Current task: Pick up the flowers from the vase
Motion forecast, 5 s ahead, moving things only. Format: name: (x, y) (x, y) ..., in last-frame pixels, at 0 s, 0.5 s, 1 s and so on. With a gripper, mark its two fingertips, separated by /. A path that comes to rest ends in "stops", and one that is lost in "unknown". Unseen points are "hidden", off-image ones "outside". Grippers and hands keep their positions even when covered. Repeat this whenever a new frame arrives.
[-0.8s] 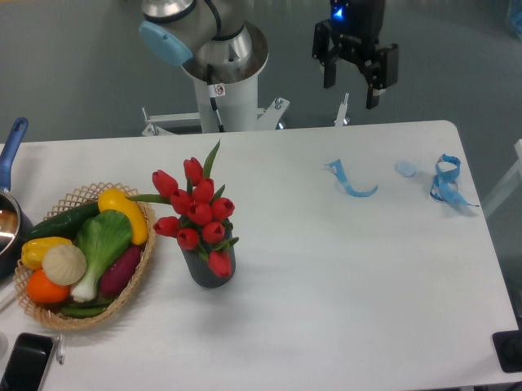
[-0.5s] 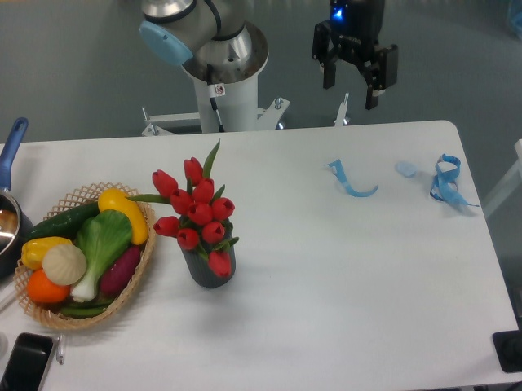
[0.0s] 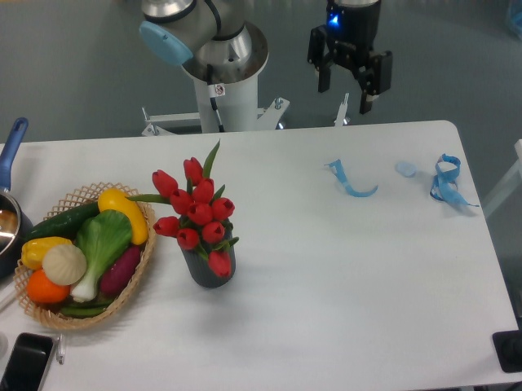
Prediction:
gripper: (362, 110)/(324, 90) (338, 129)/(295, 110) (324, 150)/(279, 131) (295, 186)/(255, 161) (276, 206)/(236, 177) (259, 230)/(220, 200) (250, 232)/(213, 201) (227, 242)/(194, 208) (223, 242)/(197, 216) (215, 239)/(201, 224) (212, 234)/(199, 221)

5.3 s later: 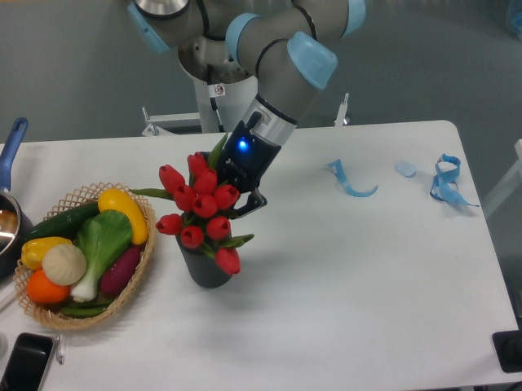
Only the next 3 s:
red tulip bouquet: (203, 211) (209, 196) (221, 182) (245, 157) (259, 134) (294, 118) (342, 110)
gripper: (211, 229)/(197, 216) (213, 216)/(198, 203) (222, 209)/(205, 197) (244, 189)/(224, 177) (249, 169)/(227, 157) (268, 155)/(244, 144) (331, 148)/(306, 140)

